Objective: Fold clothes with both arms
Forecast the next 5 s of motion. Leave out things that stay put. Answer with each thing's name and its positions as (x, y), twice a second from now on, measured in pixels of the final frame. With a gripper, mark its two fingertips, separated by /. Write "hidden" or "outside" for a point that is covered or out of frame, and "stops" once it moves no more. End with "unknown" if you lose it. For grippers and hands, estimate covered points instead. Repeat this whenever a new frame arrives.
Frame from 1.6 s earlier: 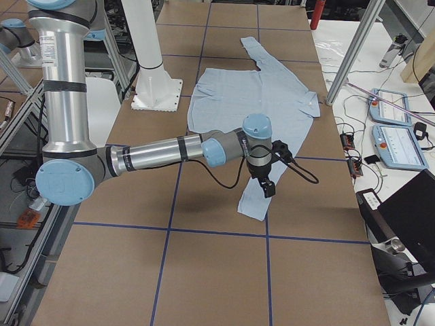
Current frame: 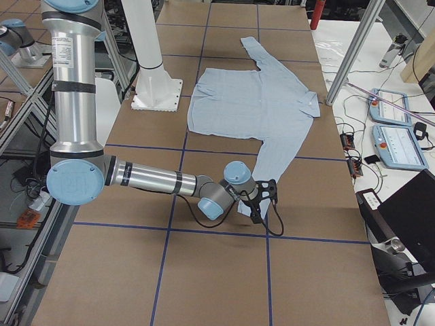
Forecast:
light blue shirt: (256, 112) (256, 112) (256, 112) (256, 112) (256, 110) (256, 107) (255, 105) (254, 102) stops
robot's left gripper: outside outside outside outside outside outside outside outside outside outside (263, 2)/(258, 7)
robot's right gripper: (259, 200)/(260, 219) (255, 203)/(256, 219) (254, 207)/(255, 217) (256, 209)/(256, 209) (272, 189)/(272, 189) (293, 140)/(293, 140) (289, 97)/(289, 97) (276, 81)/(276, 81) (268, 75)/(268, 77) (268, 71)/(269, 80) (288, 88)/(289, 100)

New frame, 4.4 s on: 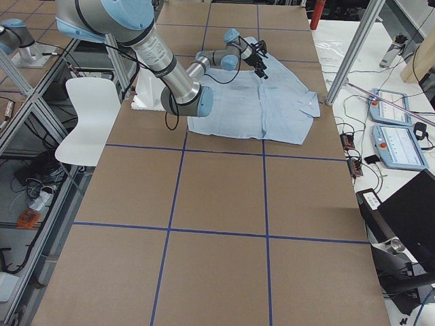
robot's left gripper: outside outside/(259, 4) (258, 20)/(258, 22) (252, 34)/(253, 37) (244, 36)/(245, 40) (241, 38)/(242, 41) (242, 39)/(242, 41) (242, 40)/(242, 40) (251, 38)/(251, 38) (267, 44)/(267, 44) (273, 60)/(273, 60)
robot's right gripper: (266, 70)/(267, 79) (285, 84)/(285, 96) (300, 107)/(302, 121) (296, 119)/(299, 135) (295, 121)/(298, 137) (294, 124)/(297, 140) stops

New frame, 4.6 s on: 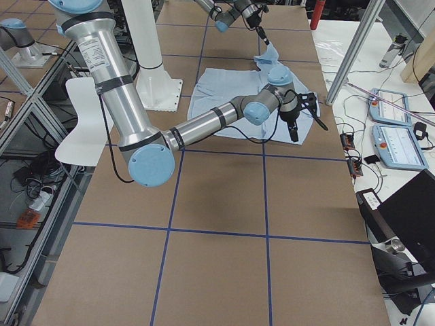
robot's left gripper: (268, 45)/(268, 45) (273, 62)/(273, 62) (268, 78)/(268, 78) (261, 89)/(261, 89) (255, 97)/(255, 97) (249, 88)/(246, 93) (241, 68)/(237, 73) (226, 57)/(223, 63) (210, 64)/(208, 71) (206, 69)/(204, 73) (206, 71)/(206, 72)
robot's right gripper: (293, 124)/(296, 141) (292, 124)/(295, 140) (292, 125)/(294, 141) (291, 124)/(293, 140) (289, 124)/(291, 140) (282, 119)/(283, 134) (248, 107)/(246, 121) (213, 103)/(209, 116) (209, 103)/(205, 116) stops

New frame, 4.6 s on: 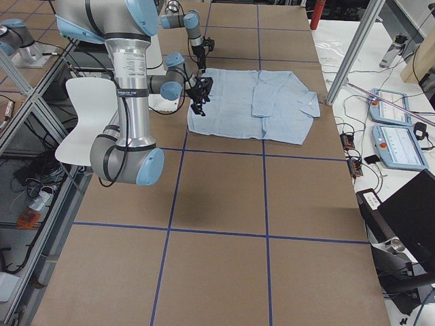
robot's right gripper: (209, 102)/(205, 116) (209, 102)/(204, 116) (209, 102)/(205, 115) (209, 102)/(205, 115) (209, 103)/(204, 116) (208, 111)/(204, 125) (201, 123)/(198, 135) (195, 123)/(193, 133) (196, 124)/(193, 133) (197, 125)/(195, 133) (196, 130)/(196, 130)

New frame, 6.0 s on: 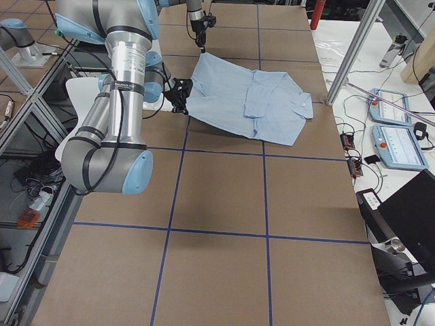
light blue shirt: (248, 101) (234, 96) (238, 99) (246, 103) (252, 106) stops
robot's left gripper: (204, 53)/(204, 53) (192, 38)/(192, 38) (222, 35)/(222, 35) (253, 41)/(253, 41) (267, 54)/(267, 54) (275, 66)/(275, 66) (274, 69)/(274, 69) (274, 68)/(273, 70) (262, 62)/(258, 68) (248, 60)/(245, 66) (239, 68)/(236, 73)
robot's right gripper: (187, 114)/(187, 114) (172, 97)/(172, 97) (194, 87)/(194, 87) (232, 85)/(232, 85) (261, 101)/(260, 101) (272, 125)/(272, 125) (271, 130)/(271, 130) (269, 126)/(267, 131) (266, 115)/(263, 127) stops

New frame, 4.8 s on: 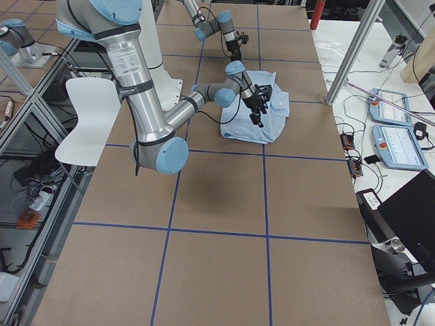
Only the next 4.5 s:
light blue shirt: (253, 107) (253, 107) (255, 104) (261, 96) (268, 88) (273, 86) (277, 84) stops
robot's left gripper: (241, 66)/(238, 71) (236, 71)/(234, 75) (234, 75)/(234, 75) (250, 65)/(250, 65) (280, 57)/(280, 57) (301, 51)/(301, 52) (298, 46)/(295, 52) (292, 43)/(289, 51) stops
robot's right gripper: (265, 114)/(262, 127) (265, 115)/(262, 127) (265, 115)/(262, 127) (265, 114)/(262, 127) (264, 109)/(261, 122) (262, 102)/(259, 114) (265, 95)/(261, 107) (275, 93)/(269, 104) (279, 98)/(274, 108) (281, 100)/(276, 109)

